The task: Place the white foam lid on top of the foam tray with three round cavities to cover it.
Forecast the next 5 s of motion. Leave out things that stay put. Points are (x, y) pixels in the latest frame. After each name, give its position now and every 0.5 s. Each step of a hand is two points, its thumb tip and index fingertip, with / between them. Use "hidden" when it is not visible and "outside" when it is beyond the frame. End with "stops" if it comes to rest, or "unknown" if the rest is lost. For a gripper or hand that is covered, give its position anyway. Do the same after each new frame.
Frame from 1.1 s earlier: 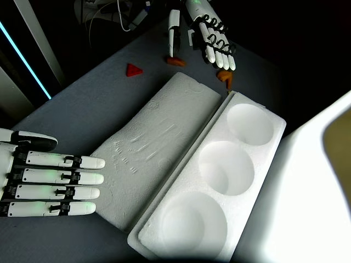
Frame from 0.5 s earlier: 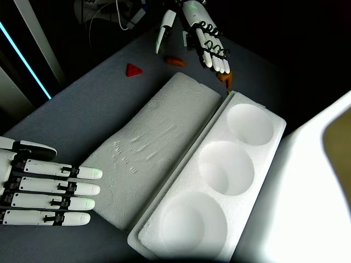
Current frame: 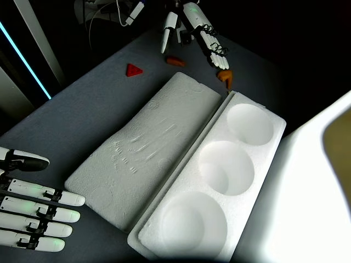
white foam lid: (147, 151) (147, 151) (147, 151) (147, 151) (147, 151) (147, 151) (145, 149) (141, 137) (140, 131) (167, 151) (197, 167)
left robot hand: (49, 162)/(84, 201) (51, 169)/(84, 210) (53, 175)/(84, 220) (60, 177)/(92, 222) (69, 177)/(101, 223) (74, 177)/(106, 224) (73, 176)/(105, 221) (64, 162)/(99, 210) (47, 154)/(87, 212) (66, 174)/(107, 249) (100, 196)/(141, 262)
right robot hand: (162, 53)/(217, 66) (164, 60)/(214, 74) (166, 67)/(212, 82) (165, 72)/(210, 86) (163, 76)/(209, 89) (163, 78)/(209, 90) (166, 75)/(209, 87) (164, 62)/(211, 73) (169, 44)/(222, 47) (192, 51)/(247, 47) (210, 67)/(268, 62)

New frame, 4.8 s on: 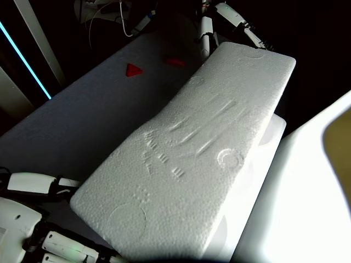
white foam lid: (188, 162) (210, 176) (221, 177) (227, 179) (228, 180) (225, 178) (225, 178) (226, 179) stops
left robot hand: (88, 186)/(132, 262) (118, 211)/(156, 262) (134, 214)/(168, 262) (143, 215)/(175, 262) (145, 215)/(175, 262) (139, 216)/(167, 262) (124, 213)/(148, 262) (98, 196)/(128, 243) (73, 179)/(107, 224) (52, 156)/(93, 195) (55, 139)/(99, 158)
right robot hand: (205, 60)/(263, 54) (217, 77)/(275, 73) (224, 84)/(279, 79) (225, 89)/(280, 82) (221, 92)/(276, 82) (217, 91)/(273, 80) (212, 91)/(259, 82) (201, 80)/(249, 78) (191, 68)/(240, 73) (175, 56)/(225, 68) (154, 45)/(204, 63)

